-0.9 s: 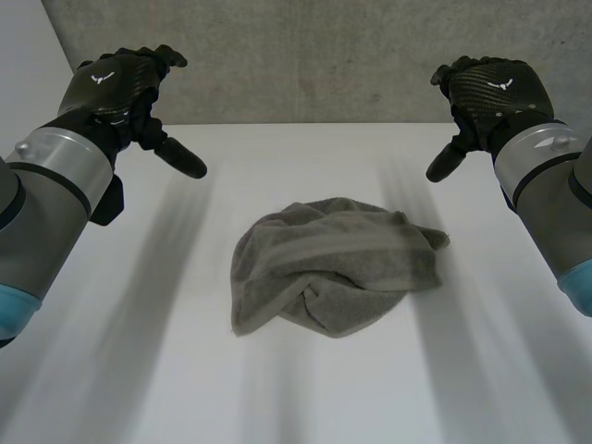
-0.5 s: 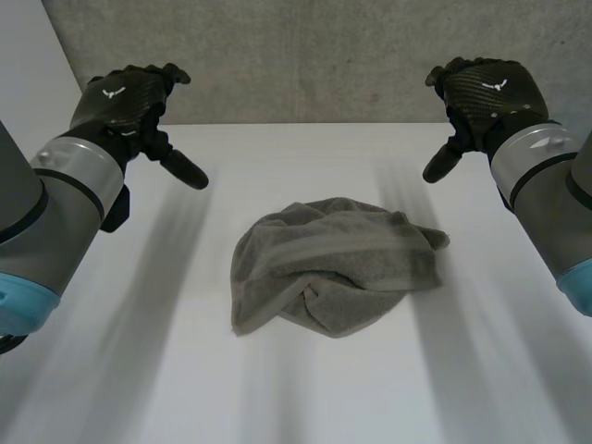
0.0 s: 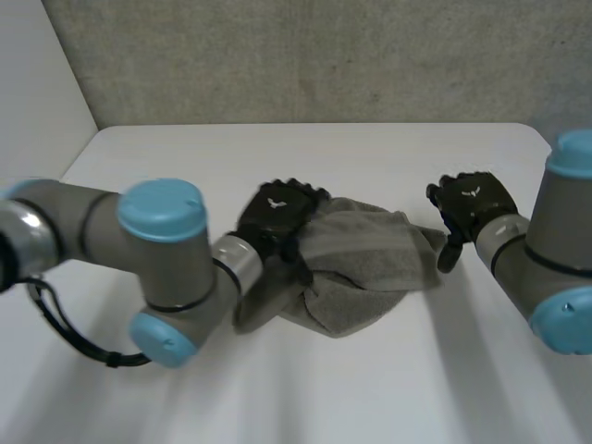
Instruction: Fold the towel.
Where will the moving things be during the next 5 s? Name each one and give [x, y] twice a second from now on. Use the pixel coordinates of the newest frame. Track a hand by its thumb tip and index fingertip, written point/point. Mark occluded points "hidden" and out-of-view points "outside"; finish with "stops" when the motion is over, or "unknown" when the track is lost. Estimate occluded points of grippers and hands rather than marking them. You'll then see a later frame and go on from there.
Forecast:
gray towel: [331, 263] [319, 253] [305, 257] [291, 262] [284, 259] [267, 210] [282, 104] [281, 240] [285, 234] [288, 207] [296, 236]
left robot hand: [308, 281]/[327, 197] [228, 201]/[227, 182] [238, 234]/[240, 190] [249, 266]/[254, 197] [270, 273]/[272, 218] [262, 185]/[262, 161] [205, 81]/[202, 62] [208, 248]/[203, 228] [222, 239]/[212, 214] [166, 186]/[159, 163] [188, 252]/[176, 232]
right robot hand: [443, 268]/[430, 194] [450, 283]/[438, 209] [402, 296]/[396, 224] [354, 309]/[353, 238] [329, 303]/[337, 242] [342, 184]/[341, 157] [348, 71]/[337, 50] [346, 277]/[322, 240] [372, 256]/[362, 222] [401, 199]/[394, 174] [397, 223]/[388, 196]

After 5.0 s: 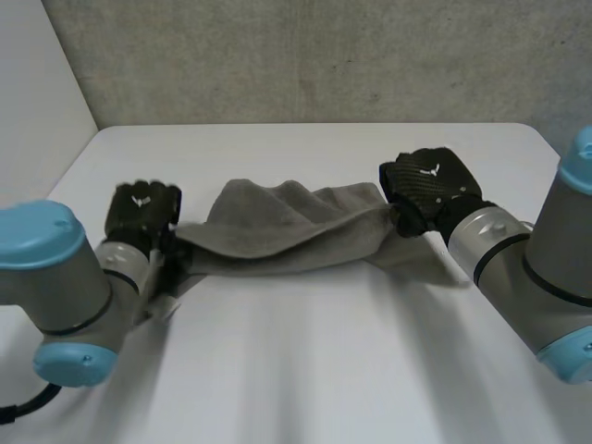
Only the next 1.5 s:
gray towel: [296, 236] [292, 74] [282, 184] [282, 227]
left robot hand: [188, 252]/[176, 232] outside [156, 227]/[157, 205] [147, 244]/[145, 225]
right robot hand: [397, 223]/[388, 196] outside [388, 256]/[358, 228] [404, 275]/[388, 244]

